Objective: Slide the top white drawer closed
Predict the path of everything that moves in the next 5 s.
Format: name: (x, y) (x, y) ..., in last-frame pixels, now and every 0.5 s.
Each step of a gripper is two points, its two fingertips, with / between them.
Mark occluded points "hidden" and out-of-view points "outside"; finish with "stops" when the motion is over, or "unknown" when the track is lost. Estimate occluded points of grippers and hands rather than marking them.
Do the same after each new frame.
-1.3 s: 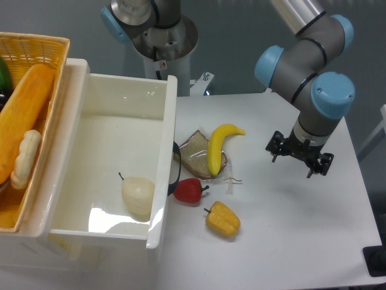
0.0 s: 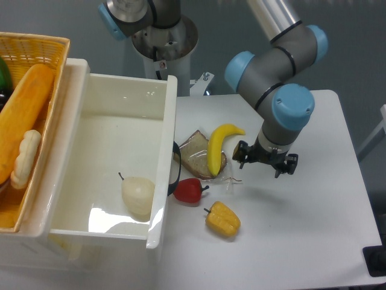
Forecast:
white drawer with black handle: (113, 159) (113, 159) (113, 159) (113, 159) (113, 159) (106, 159) (87, 159) (63, 158) (43, 157) (33, 155) (32, 155)
pale pear: (138, 195) (138, 195) (138, 195) (138, 195) (138, 195) (131, 195) (110, 194) (96, 193) hidden hidden hidden
gripper: (272, 174)/(240, 165) (245, 186)/(227, 183) (201, 178)/(201, 178) (191, 164)/(191, 164) (185, 163)/(185, 163) (176, 162)/(176, 162) (156, 162)/(156, 162) (133, 162)/(133, 162) (115, 161)/(115, 161) (104, 164)/(104, 164) (126, 167)/(125, 167)

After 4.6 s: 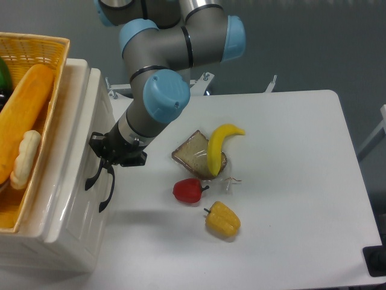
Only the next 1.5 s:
gripper: (104, 164)/(104, 164) (137, 168)/(135, 168) (234, 160)/(198, 156) (322, 142)/(285, 142)

